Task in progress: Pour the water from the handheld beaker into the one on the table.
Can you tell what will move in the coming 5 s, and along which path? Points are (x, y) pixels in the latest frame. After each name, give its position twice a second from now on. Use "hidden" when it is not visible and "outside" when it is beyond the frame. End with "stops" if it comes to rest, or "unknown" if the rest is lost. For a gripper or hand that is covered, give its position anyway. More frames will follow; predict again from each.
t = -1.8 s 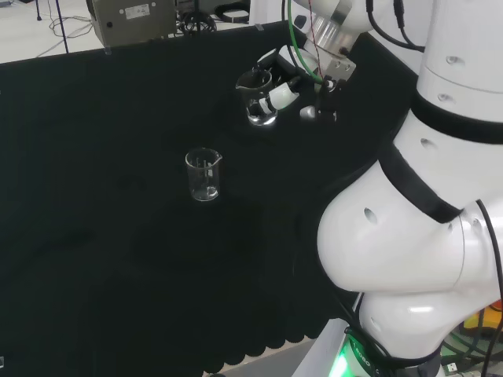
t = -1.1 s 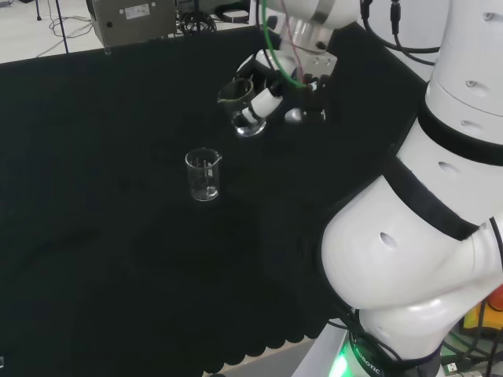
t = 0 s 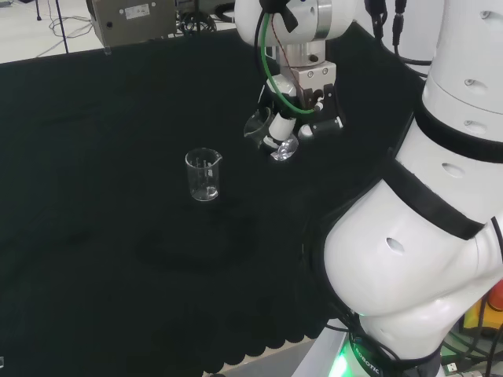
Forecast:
clear glass beaker: (271, 134) (263, 137) (254, 140) (246, 141) (240, 141) (236, 141) (235, 141) (234, 141) (231, 140) (228, 139) (227, 138)
robot's hand: (271, 139) (262, 142) (256, 144) (246, 145) (241, 143) (237, 143) (238, 142) (236, 142) (232, 142) (229, 139) (228, 139)

